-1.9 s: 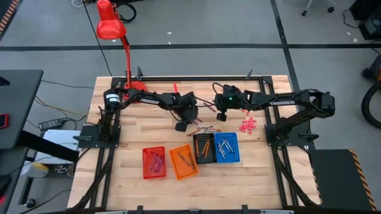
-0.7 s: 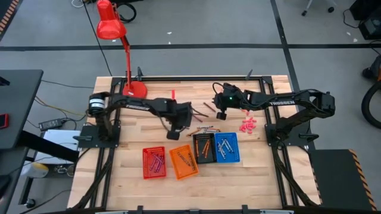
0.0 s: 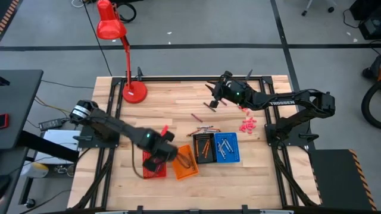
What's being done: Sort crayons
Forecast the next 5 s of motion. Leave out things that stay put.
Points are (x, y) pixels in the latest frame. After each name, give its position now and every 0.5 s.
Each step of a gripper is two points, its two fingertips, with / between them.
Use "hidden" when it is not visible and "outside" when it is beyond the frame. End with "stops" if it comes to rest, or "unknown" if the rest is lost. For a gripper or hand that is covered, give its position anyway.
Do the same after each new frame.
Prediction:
purple crayon: (196, 118) (196, 118) (196, 118) (196, 118) (196, 118) (196, 118) (196, 118) (195, 120) (191, 123) (188, 127) hidden
robot's left gripper: (165, 152)/(164, 153) (157, 159)/(156, 160) (160, 151)/(156, 153) (174, 132)/(171, 135) (188, 119)/(186, 123) (196, 116)/(193, 119) (199, 115)/(197, 118) (197, 117)/(196, 120) (194, 119)/(193, 119) (189, 125)/(189, 125) (176, 140)/(176, 140)
robot's right gripper: (206, 84)/(207, 82) (204, 82)/(206, 79) (205, 84)/(206, 81) (205, 94)/(206, 91) (209, 101)/(210, 98) (214, 104)/(215, 102) (215, 107)/(216, 105) (214, 109)/(215, 106) (215, 109)/(216, 107) (212, 101)/(213, 99) (206, 90)/(208, 87)

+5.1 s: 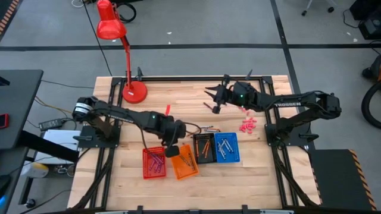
purple crayon: (210, 107) (210, 107) (210, 107) (210, 107) (210, 107) (210, 109) (208, 112) (203, 117) (196, 120) stops
robot's left gripper: (177, 140)/(177, 140) (183, 128)/(183, 128) (187, 122)/(187, 122) (185, 125)/(185, 125) (181, 125)/(181, 125) (180, 125)/(180, 125) (184, 124)/(185, 128) (187, 122)/(188, 126) (191, 121)/(192, 125) stops
robot's right gripper: (204, 91)/(205, 88) (205, 91)/(206, 89) (208, 104)/(209, 101) (208, 107)/(209, 103) (210, 107)/(211, 105) (210, 109)/(210, 109) (208, 113)/(208, 112) (202, 118)/(202, 117) (198, 123)/(197, 122) stops

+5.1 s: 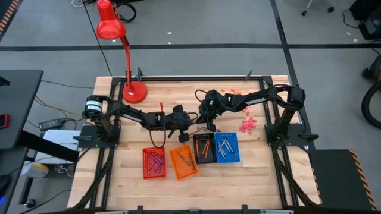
purple crayon: (195, 122) (189, 125) (176, 133) hidden hidden hidden hidden (151, 162) stops
robot's left gripper: (193, 122)/(193, 123) (189, 124)/(190, 125) (173, 135)/(174, 136) (163, 156)/(164, 157) (152, 166)/(153, 166) (148, 163)/(150, 164) (148, 155)/(153, 157) (162, 132)/(165, 137) (179, 121)/(181, 126) (182, 137)/(182, 142) (185, 145)/(184, 151)
robot's right gripper: (196, 124)/(196, 123) (195, 123)/(195, 120) (195, 100)/(194, 96) (200, 82)/(201, 78) (201, 72)/(202, 68) (201, 73)/(202, 69) (200, 81)/(200, 77) (200, 104)/(200, 101) (206, 108)/(206, 104) (210, 110)/(210, 106) (211, 111)/(211, 107)

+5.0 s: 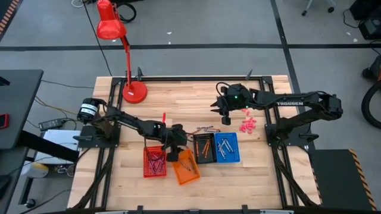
purple crayon: (185, 147) (185, 146) (186, 147) (186, 147) (181, 146) (175, 145) hidden hidden hidden hidden hidden
robot's left gripper: (185, 145)/(184, 151) (186, 141)/(185, 146) (187, 143)/(185, 147) (186, 145)/(185, 146) (183, 141)/(183, 142) (172, 139)/(172, 140) (152, 161)/(152, 162) (149, 162)/(149, 163) (147, 162)/(147, 163) (153, 153)/(151, 157) (170, 126)/(169, 130)
robot's right gripper: (211, 111)/(211, 107) (210, 111)/(210, 107) (210, 111)/(210, 107) (210, 111)/(210, 107) (210, 111)/(210, 107) (209, 108)/(209, 104) (205, 97)/(206, 92) (205, 97)/(205, 92) (205, 97)/(205, 93) (205, 97)/(205, 93) (206, 103)/(206, 99)

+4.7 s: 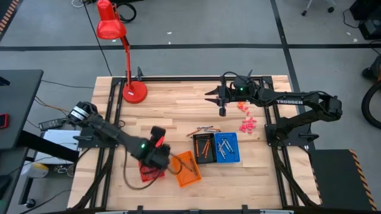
orange crayon: (193, 133) (193, 133) (193, 133) (193, 133) (193, 133) (192, 131) (192, 127) (199, 131) (206, 139) (208, 144) (204, 144)
robot's left gripper: (161, 141)/(159, 145) (176, 119)/(176, 123) (189, 128)/(189, 132) (190, 130)/(191, 136) (189, 131)/(189, 135) (187, 132)/(187, 133) (187, 128)/(187, 128) (197, 126)/(197, 127) (202, 136)/(201, 137) stops
robot's right gripper: (205, 99)/(205, 95) (207, 107)/(207, 103) (208, 112)/(208, 108) (208, 114)/(208, 110) (208, 114)/(208, 110) (208, 114)/(208, 110) (210, 114)/(210, 110) (218, 107)/(218, 102) stops

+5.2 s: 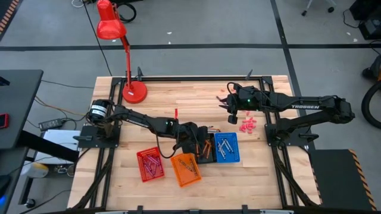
gray-blue crayon: (205, 127) (205, 127) (205, 127) (205, 128) (206, 129) (206, 125) (209, 126) (211, 122) (213, 118) stops
robot's left gripper: (204, 138)/(202, 138) (205, 122)/(203, 125) (197, 120)/(196, 124) (201, 126)/(201, 130) (200, 128)/(200, 128) (200, 123)/(200, 123) (202, 128)/(202, 129) (207, 122)/(207, 123) (208, 118)/(208, 119) stops
robot's right gripper: (219, 106)/(220, 101) (220, 106)/(220, 102) (218, 106)/(219, 102) (218, 107)/(219, 103) (218, 107)/(219, 103) (218, 108)/(219, 103) (219, 108)/(220, 104) (213, 116)/(213, 111) (215, 118)/(214, 114) (216, 119)/(215, 114) (216, 117)/(216, 116)

